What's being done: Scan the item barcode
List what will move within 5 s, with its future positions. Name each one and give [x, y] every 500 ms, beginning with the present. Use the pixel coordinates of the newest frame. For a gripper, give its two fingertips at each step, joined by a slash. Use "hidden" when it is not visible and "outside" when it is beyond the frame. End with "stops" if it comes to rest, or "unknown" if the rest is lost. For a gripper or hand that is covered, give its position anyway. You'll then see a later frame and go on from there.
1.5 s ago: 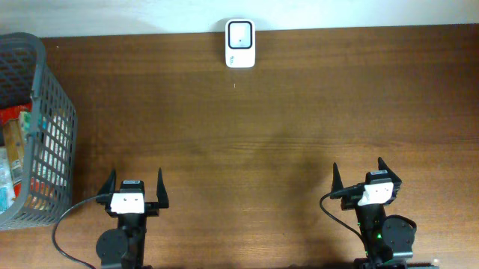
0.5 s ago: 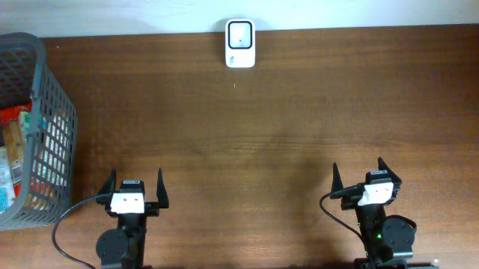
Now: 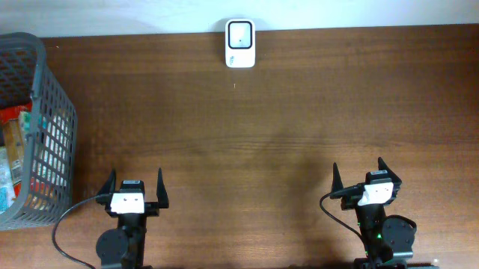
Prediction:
orange spaghetti packet: [22, 155] [22, 155] [22, 155] hidden hidden [22, 155] [22, 155] [22, 155] [22, 155] [7, 144] [33, 122]
robot's left gripper: [116, 170]/[158, 170] [116, 170]/[158, 170] [120, 166]/[162, 169] [104, 118]/[151, 122] [99, 64]/[145, 68] outside outside/[21, 128] [0, 156]/[36, 141] [16, 149]/[29, 144] outside/[1, 125] outside

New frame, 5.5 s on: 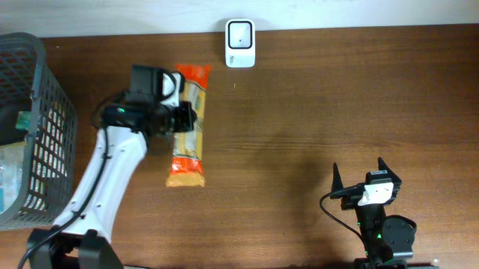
orange spaghetti packet: [189, 125] [210, 155] stops
white tube with gold cap: [50, 142] [50, 142] [50, 142] [50, 142] [50, 141] [50, 140] [25, 117] [5, 94] [50, 71] [156, 127] [170, 139]
robot's left gripper: [187, 114]/[193, 114] [195, 139]/[216, 135] [148, 84]/[185, 82] outside [5, 141]/[40, 127] [42, 140]/[55, 135] [34, 124]/[34, 124] outside [60, 52]/[60, 52] [161, 127]/[161, 127] [181, 148]/[184, 148]

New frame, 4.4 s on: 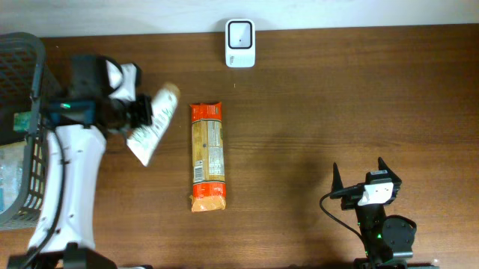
white tube with gold cap: [153, 124] [167, 137] [181, 150] [186, 155] stops
robot's left gripper: [152, 113]/[152, 113] [176, 147]/[176, 147] [180, 136]/[204, 136] [22, 39]/[78, 28] outside/[4, 80] outside/[21, 103] [16, 129]/[40, 120] [31, 125]/[31, 125] outside/[13, 100] [5, 119]/[25, 107] [18, 118]/[18, 118]

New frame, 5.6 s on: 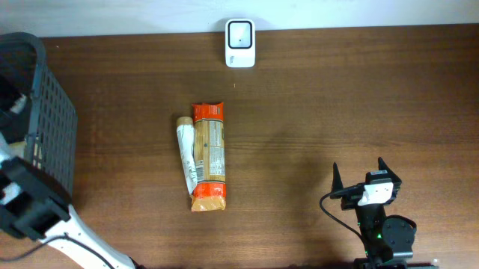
small teal tissue pack: [16, 105] [90, 42] [229, 115] [237, 161] stops
robot's left gripper: [5, 98]/[5, 98] [85, 46]/[85, 46] [226, 113]/[226, 113] [229, 136]/[250, 145] [187, 71]/[223, 80] outside/[29, 67] outside/[19, 126] outside/[13, 138] outside/[33, 150] outside/[38, 163] [14, 174]/[21, 171]

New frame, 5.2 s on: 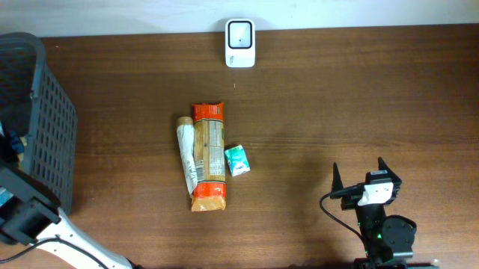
pale yellow pouch with blue label: [9, 173] [16, 151] [21, 153] [22, 151] hidden hidden hidden [153, 79] [266, 114] [297, 140] [295, 147]
robot's left gripper: [13, 166]/[16, 165] outside outside/[4, 154] [9, 194]/[31, 171] [20, 178]/[20, 178] outside outside [151, 75]/[151, 75] [268, 101]/[268, 101] [288, 130]/[294, 133] [231, 101]/[263, 111]

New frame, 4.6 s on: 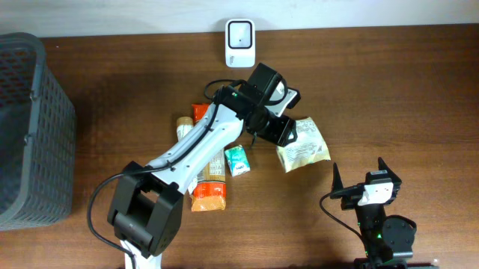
pale yellow pouch with blue label: [301, 144] [293, 148] [287, 150] [287, 150] [287, 150] [287, 150] [287, 150] [287, 150] [299, 155] [302, 153] [304, 151]
robot's left gripper: [279, 129]/[295, 137] [212, 85]/[246, 96] [97, 70]/[141, 74] [91, 70]/[135, 74] [33, 86]/[81, 81] stops
robot's right gripper: [336, 164]/[377, 158] [336, 164]/[377, 158] [336, 164]/[377, 158] [336, 164]/[377, 158] [341, 162]/[382, 159] [331, 161]/[371, 148] [299, 115]/[325, 105] [239, 127]/[252, 133] [298, 156]/[322, 158] [332, 124]/[356, 128] [275, 134]/[298, 125]

